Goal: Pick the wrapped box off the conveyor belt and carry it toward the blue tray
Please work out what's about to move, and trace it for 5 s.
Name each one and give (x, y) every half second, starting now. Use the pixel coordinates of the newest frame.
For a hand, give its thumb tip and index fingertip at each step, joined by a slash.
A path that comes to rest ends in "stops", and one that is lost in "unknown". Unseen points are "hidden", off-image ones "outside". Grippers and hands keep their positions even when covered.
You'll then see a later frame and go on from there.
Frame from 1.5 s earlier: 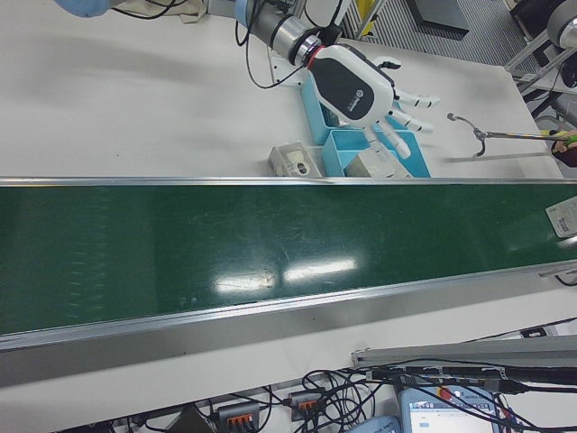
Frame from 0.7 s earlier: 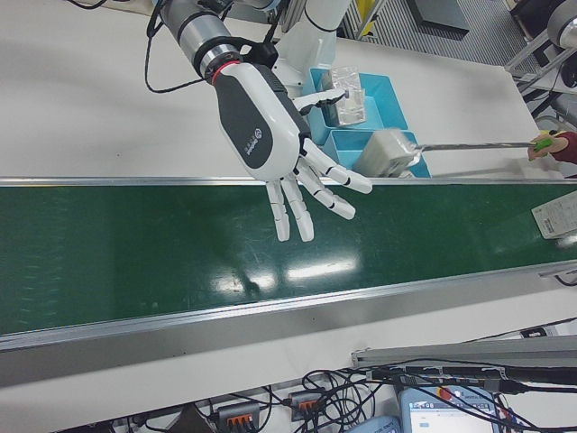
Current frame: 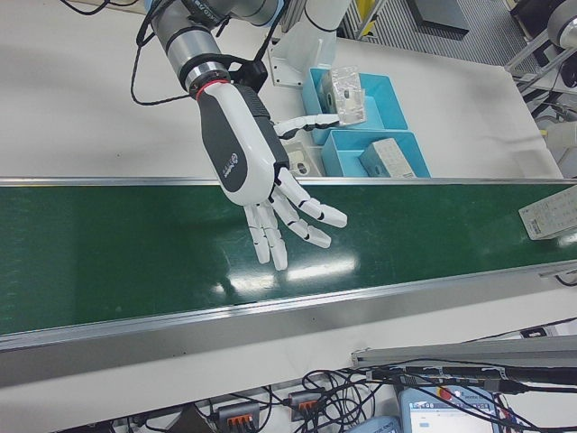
large white wrapped box: (553, 214) (548, 213) (543, 213) (536, 213) (527, 213) (517, 214) (508, 214) (497, 215) (485, 216) (473, 216) (460, 216)
small white wrapped box: (563, 136) (557, 148) (551, 161) (545, 166) (541, 169) (542, 169) (542, 169) (543, 170) (543, 170) (543, 170) (548, 170)
small white printed box: hidden hidden hidden hidden (342, 97) (342, 97) (342, 97) (377, 105) (441, 121) (505, 136) (534, 147)
reacher tool with green handle: hidden hidden (482, 96) (463, 101) (454, 104) (472, 101) (490, 99) hidden hidden hidden hidden
white five-fingered robot hand: (339, 118)/(346, 222) (341, 119)/(349, 221) (343, 119)/(352, 219) (344, 121)/(352, 218) (344, 124)/(351, 222) (344, 130)/(349, 233) (344, 136)/(346, 244) (343, 140)/(345, 248) (343, 142)/(345, 246) stops
human hand on the left: outside outside (554, 106)/(545, 114) (537, 113)/(529, 121) (530, 117)/(522, 126) (546, 112)/(538, 122) (562, 107)/(555, 117) outside outside outside outside

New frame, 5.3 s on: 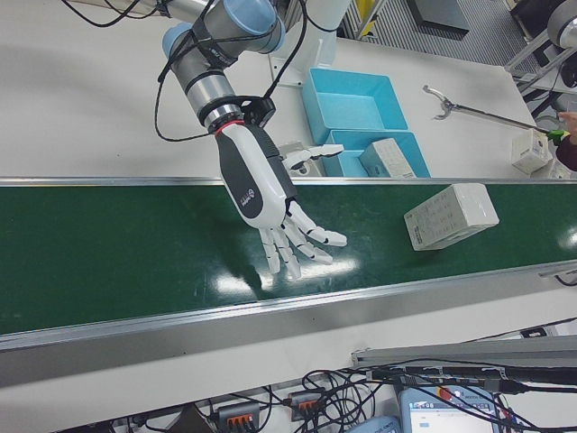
large white wrapped box: (451, 216) (437, 217) (423, 218) (410, 218) (396, 217) (381, 216) (376, 208) (387, 189) (400, 163) (424, 92) (443, 33)
small white printed box: (531, 152) (542, 156) (553, 161) (562, 164) stops
white five-fingered robot hand: (343, 148)/(346, 242) (344, 152)/(349, 244) (345, 156)/(353, 246) (347, 160)/(357, 247) (354, 165)/(365, 249) (361, 171)/(373, 251) (371, 169)/(383, 245) (388, 154)/(396, 224) (405, 133)/(411, 197) (423, 66)/(437, 123) (439, 6)/(462, 57)

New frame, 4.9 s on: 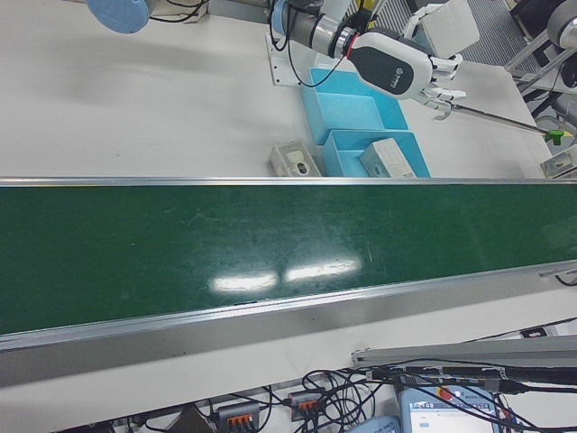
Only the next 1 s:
large white wrapped box: (445, 30) (425, 58) (404, 86)
white five-fingered robot hand: (439, 6)/(461, 58) (438, 4)/(469, 51) (436, 1)/(478, 45)

